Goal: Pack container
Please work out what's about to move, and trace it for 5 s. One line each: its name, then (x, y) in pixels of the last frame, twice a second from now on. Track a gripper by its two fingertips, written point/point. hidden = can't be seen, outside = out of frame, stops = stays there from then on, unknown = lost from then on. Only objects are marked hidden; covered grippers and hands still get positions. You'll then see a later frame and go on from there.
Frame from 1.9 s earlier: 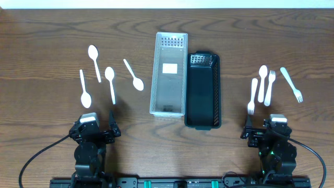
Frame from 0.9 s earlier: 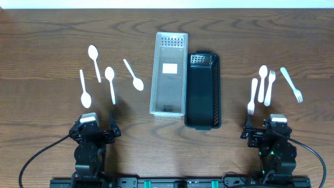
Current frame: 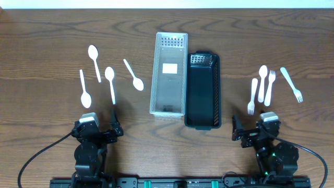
white plastic fork: (253, 97) (253, 97) (253, 97) (253, 97) (253, 97) (253, 97) (253, 97) (253, 98) (253, 75) (208, 81) (198, 97)
robot's left gripper: (87, 115)/(113, 111) (75, 109)/(104, 103) (73, 82)/(104, 76) (80, 81)/(110, 79) stops
robot's right gripper: (235, 116)/(261, 111) (239, 111)/(266, 106) (250, 78)/(280, 80) (249, 68)/(275, 72) (249, 86)/(269, 92) (243, 86)/(258, 93) (246, 92)/(258, 96) (251, 96)/(254, 98) (250, 74)/(253, 75) (207, 82)/(209, 82) (197, 89)/(208, 90)

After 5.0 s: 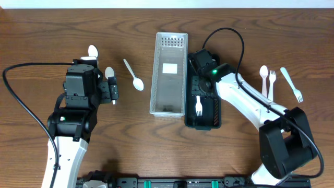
thick white plastic spoon: (264, 84) (264, 84) (264, 84) (264, 84) (261, 82) (255, 71) (234, 72) (204, 89) (202, 95) stops
robot's right gripper: (197, 89)/(208, 90) (238, 65)/(262, 71) (258, 72)/(281, 77) (252, 77)/(270, 81) (254, 81)/(262, 83) (258, 83)/(259, 83) (231, 59)/(232, 59) (199, 90)/(203, 90) (238, 62)/(259, 68) (270, 77)/(289, 85) (264, 85)/(276, 90)

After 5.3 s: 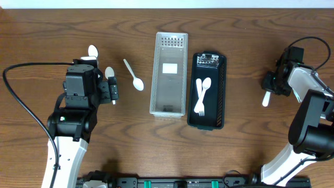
white plastic fork: (269, 89) (269, 82) (232, 80) (202, 83) (198, 87) stops
light blue plastic fork: (291, 85) (291, 85) (291, 85) (291, 85) (291, 85) (291, 85) (291, 85) (291, 85) (291, 85) (288, 86) (279, 78)
robot's right gripper: (269, 88)/(271, 88) (268, 88)/(269, 88) (230, 72)/(230, 72) (201, 85)/(202, 85) (222, 64)/(245, 68) (292, 65)/(318, 75) (282, 80)/(303, 84) (282, 80)/(302, 83) (279, 83)/(300, 86) (284, 88)/(294, 91) (285, 95)/(286, 95)

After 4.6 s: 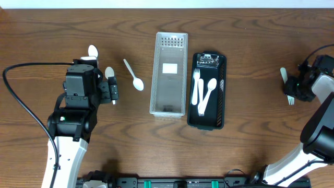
light blue plastic fork: (288, 86) (277, 76) (267, 65) (245, 72) (222, 82) (202, 90) stops
robot's left gripper: (80, 82)/(110, 80) (80, 82)/(110, 80) (80, 82)/(110, 80) (80, 82)/(110, 80) (80, 82)/(110, 80) (87, 82)/(116, 80) (96, 81)/(120, 77) (100, 83)/(121, 80) (104, 89)/(121, 86) (109, 89)/(116, 88) (111, 90)/(111, 90)
robot's right gripper: (286, 90)/(294, 93) (281, 93)/(282, 94) (267, 72)/(268, 73) (223, 73)/(223, 73) (193, 82)/(216, 85) (263, 57)/(286, 71) (273, 75)/(296, 91) (272, 77)/(295, 94) stops

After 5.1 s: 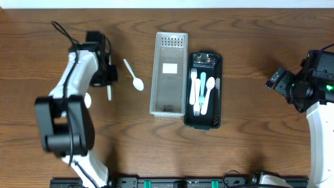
thin white plastic spoon: (109, 79) (141, 57) (160, 77) (169, 90) stops
thin white plastic spoon: (134, 75) (134, 75) (134, 75) (134, 75) (134, 75) (134, 75) (134, 75) (129, 79) (124, 81) (136, 66) (166, 87)
robot's left gripper: (109, 84)/(109, 84) (140, 66)/(140, 67) (165, 80)/(165, 81) (139, 65)/(159, 67) (99, 61)/(119, 56) (118, 73)/(133, 67) (124, 77)/(136, 72) (126, 81)/(131, 79) (125, 86)/(125, 85) (143, 61)/(143, 62) (166, 85)/(167, 85)

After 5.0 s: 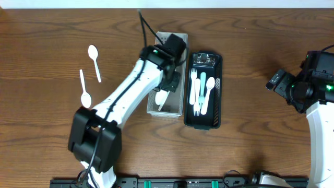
thin white plastic spoon: (166, 87) (175, 87) stops
thin white plastic spoon: (95, 63) (95, 63) (95, 63) (95, 63) (95, 63) (95, 63) (96, 63) (98, 65) (106, 65) (151, 74) (165, 89)
robot's left gripper: (166, 85)/(167, 85) (165, 75)/(177, 78) (93, 54)/(110, 50) (86, 61)/(102, 58) (91, 64)/(105, 62) (94, 63)/(103, 62) (95, 65)/(102, 64) (99, 68)/(99, 68) (107, 67)/(107, 67) (153, 72)/(154, 72) (158, 83)/(170, 85)
robot's right gripper: (272, 82)/(295, 98) (272, 82)/(295, 99) (272, 82)/(295, 99) (271, 84)/(295, 100) (271, 84)/(295, 101) (271, 85)/(294, 101) (271, 87)/(294, 103) stops

